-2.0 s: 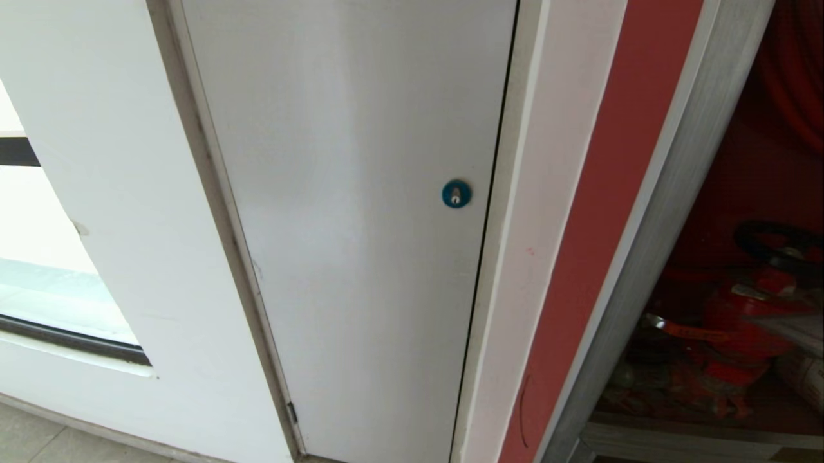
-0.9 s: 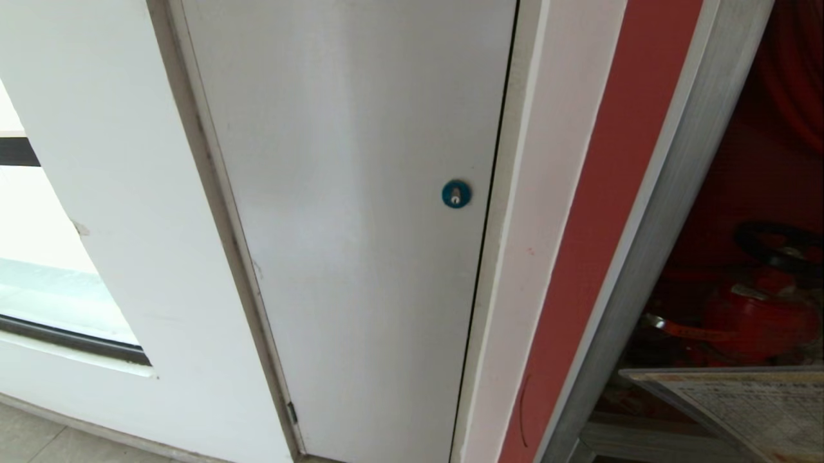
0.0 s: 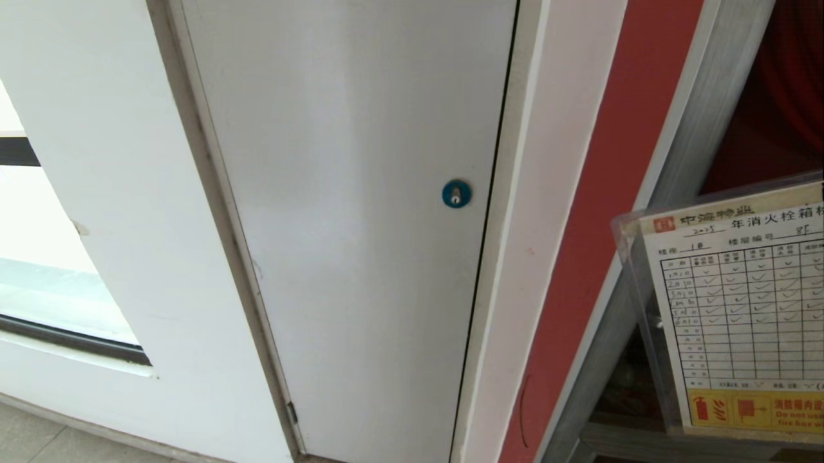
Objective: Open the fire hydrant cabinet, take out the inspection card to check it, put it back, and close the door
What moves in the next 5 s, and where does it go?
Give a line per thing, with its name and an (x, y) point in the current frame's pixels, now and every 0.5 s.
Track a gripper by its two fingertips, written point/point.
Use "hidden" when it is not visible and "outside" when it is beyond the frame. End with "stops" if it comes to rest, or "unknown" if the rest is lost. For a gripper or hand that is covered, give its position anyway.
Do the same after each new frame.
inspection card in plastic sleeve: (744, 309) (748, 309) (751, 309) (740, 300) (734, 269) (728, 189) (713, 167) (653, 175) (587, 186) (521, 196) (482, 202)
robot's right gripper: outside outside outside outside outside/(823, 397) (816, 331)/(813, 328) (762, 300)/(759, 298) (698, 328)/(695, 325) (632, 352)/(630, 348) (557, 357)/(556, 353) (514, 355)/(514, 352)

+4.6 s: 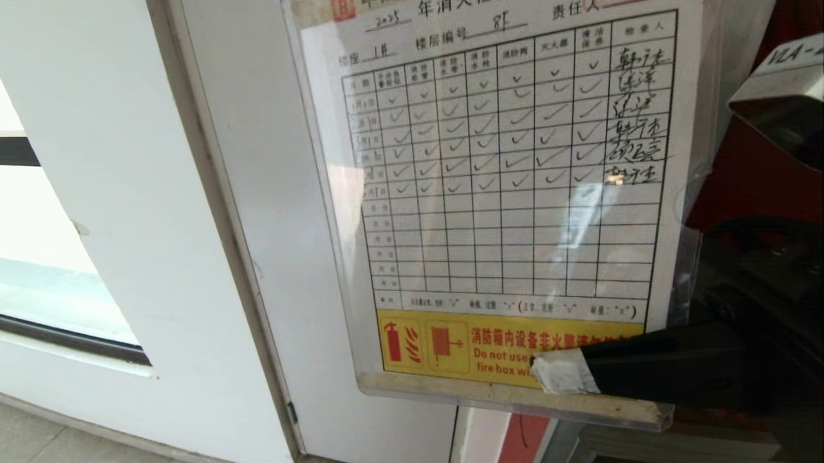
inspection card in plastic sleeve: (507, 193) (476, 204) (482, 214) (602, 176) (676, 174) (698, 217) (743, 237) (790, 244) (816, 135) (812, 158) (814, 177)
robot's right gripper: (548, 353)/(547, 349) (506, 359)/(506, 355) (519, 371)/(518, 368) (631, 329)/(629, 326) (709, 354)/(706, 350) (776, 423)/(771, 418) outside outside outside outside outside

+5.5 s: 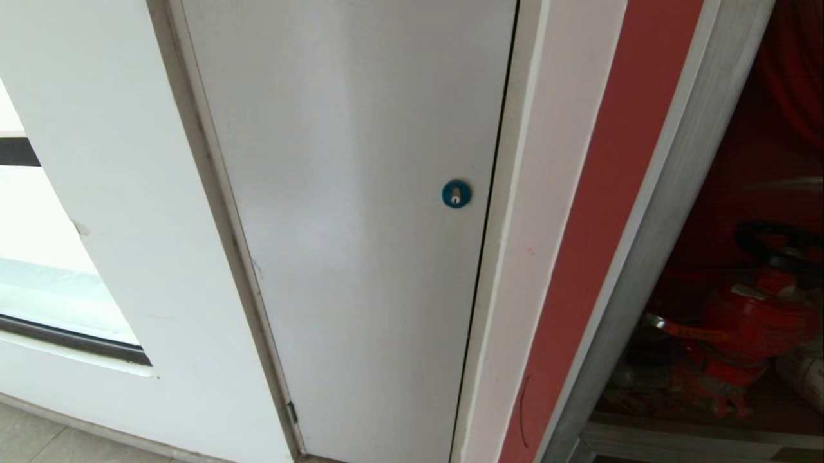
inspection card in plastic sleeve: (796, 184) (791, 200) (787, 212) (785, 217) (783, 222) (782, 228) (781, 234) (780, 239) stops

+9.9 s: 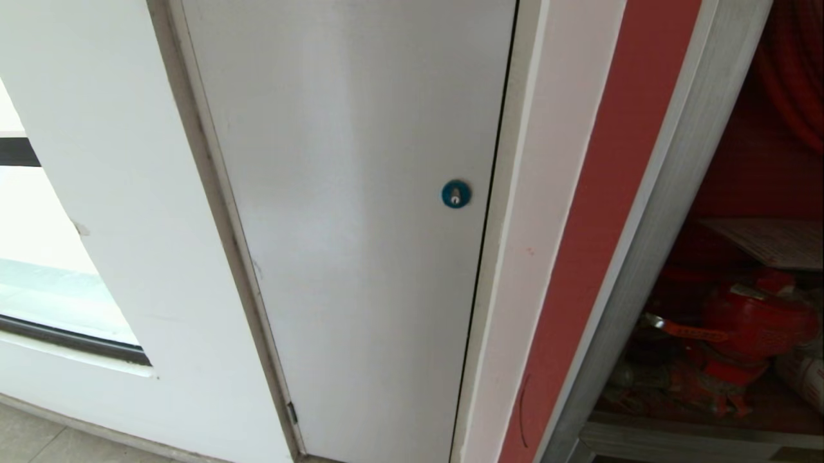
inspection card in plastic sleeve: (780, 240) (780, 240) (780, 240) (780, 240) (780, 240) (779, 239) (772, 233) (753, 221) (709, 199) (669, 179) (638, 165)

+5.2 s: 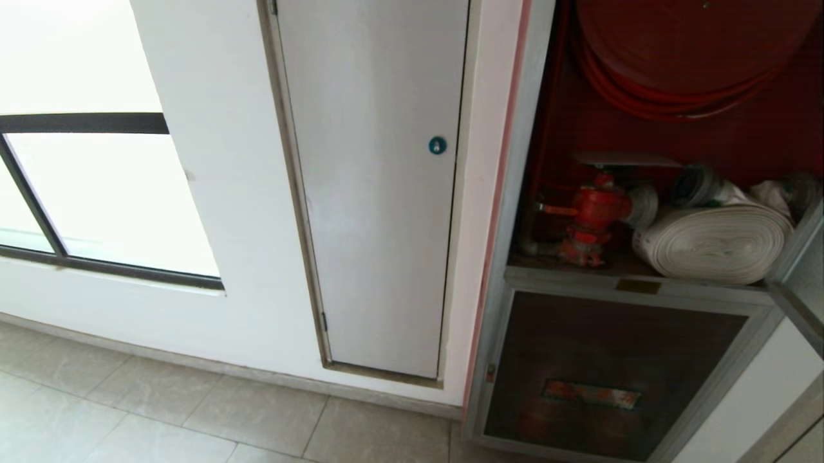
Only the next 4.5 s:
inspection card in plastic sleeve: (626, 159) (607, 154) stops

